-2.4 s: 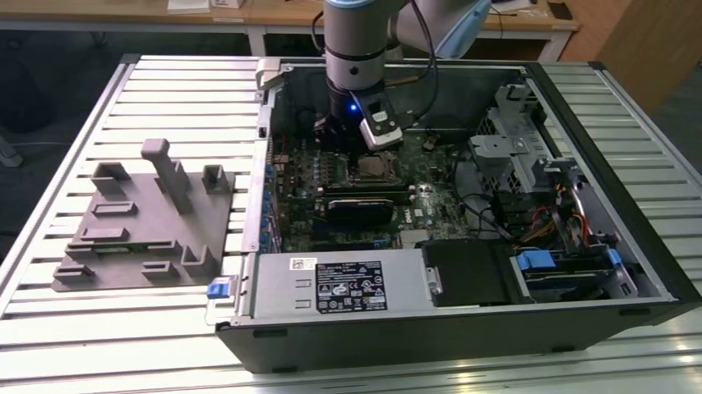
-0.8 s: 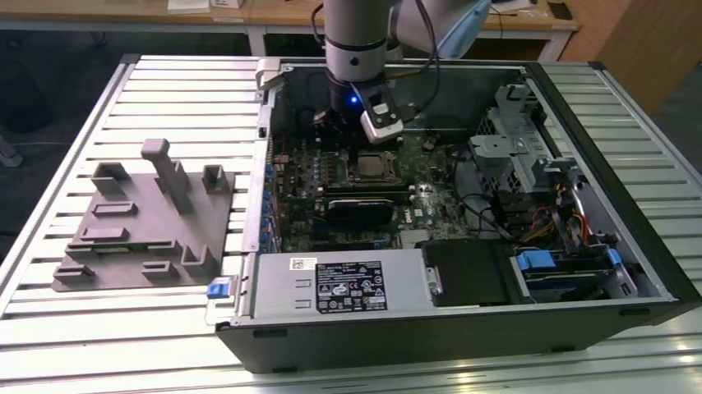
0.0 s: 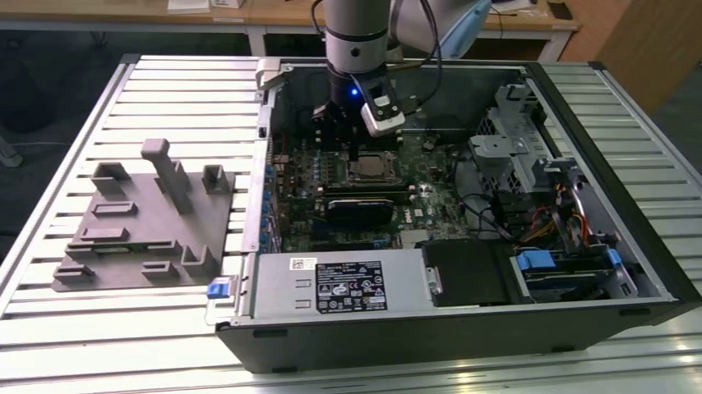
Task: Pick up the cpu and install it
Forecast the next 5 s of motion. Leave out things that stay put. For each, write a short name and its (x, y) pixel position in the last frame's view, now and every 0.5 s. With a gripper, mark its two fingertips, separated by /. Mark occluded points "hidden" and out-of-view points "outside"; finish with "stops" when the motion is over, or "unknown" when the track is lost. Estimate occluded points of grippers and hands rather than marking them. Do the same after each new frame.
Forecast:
gripper: (354, 162)/(354, 162) (354, 162)/(354, 162) (360, 162)/(360, 162) (369, 162)/(369, 162) (374, 161)/(373, 161) (374, 160)/(373, 160) (374, 160)/(373, 160) (374, 159)/(374, 159) (372, 160)/(371, 159) (368, 160)/(368, 160) (366, 160)/(365, 160)

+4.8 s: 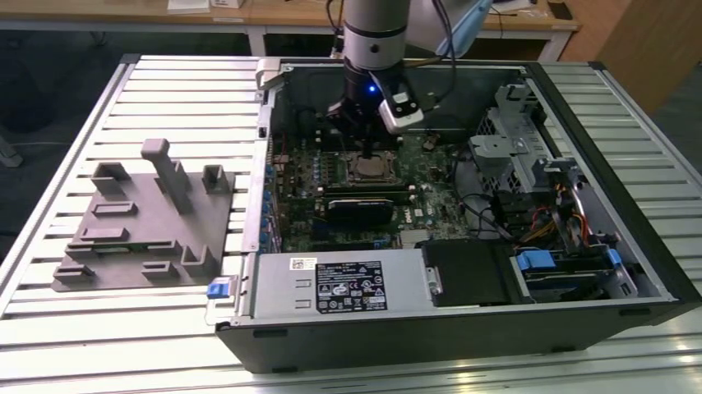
gripper: (367, 160)/(367, 160) (364, 160)/(363, 160) (361, 160)/(361, 160) (358, 160)/(357, 160) (353, 160)/(353, 160) (348, 160)/(347, 160) (342, 160)/(342, 160) (338, 160)/(338, 160) (333, 160)/(333, 160) (333, 157)/(332, 157) (333, 154)/(332, 154)

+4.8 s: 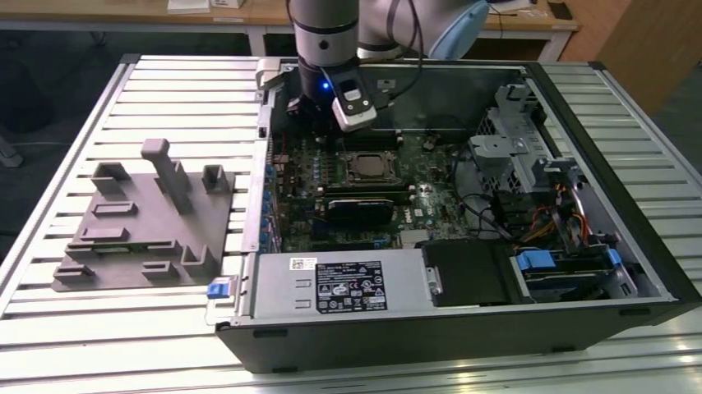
gripper: (333, 155)/(332, 155) (333, 152)/(332, 152) (332, 147)/(332, 147) (332, 143)/(331, 143) (331, 140)/(330, 140) (330, 136)/(330, 136) stops

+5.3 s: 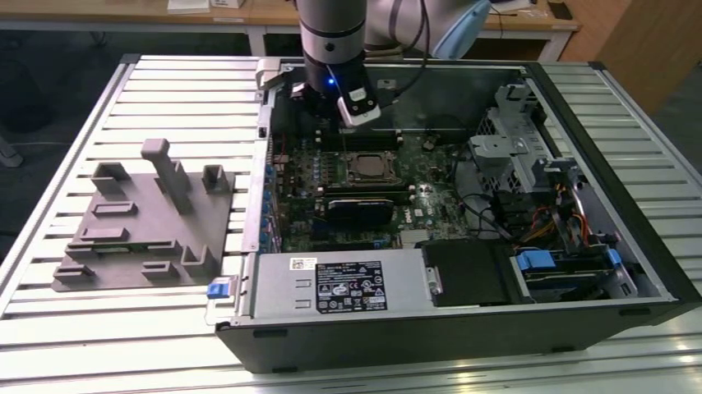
metal CPU socket lever: (343, 138) (345, 138) (347, 137) (359, 141) (366, 143) stops
gripper: (336, 134)/(335, 134) (338, 134)/(338, 134) (342, 134)/(342, 134) (348, 134)/(348, 134) (354, 134)/(354, 134) (358, 134)/(358, 134) (362, 134)/(362, 134) (365, 134)/(364, 134) stops

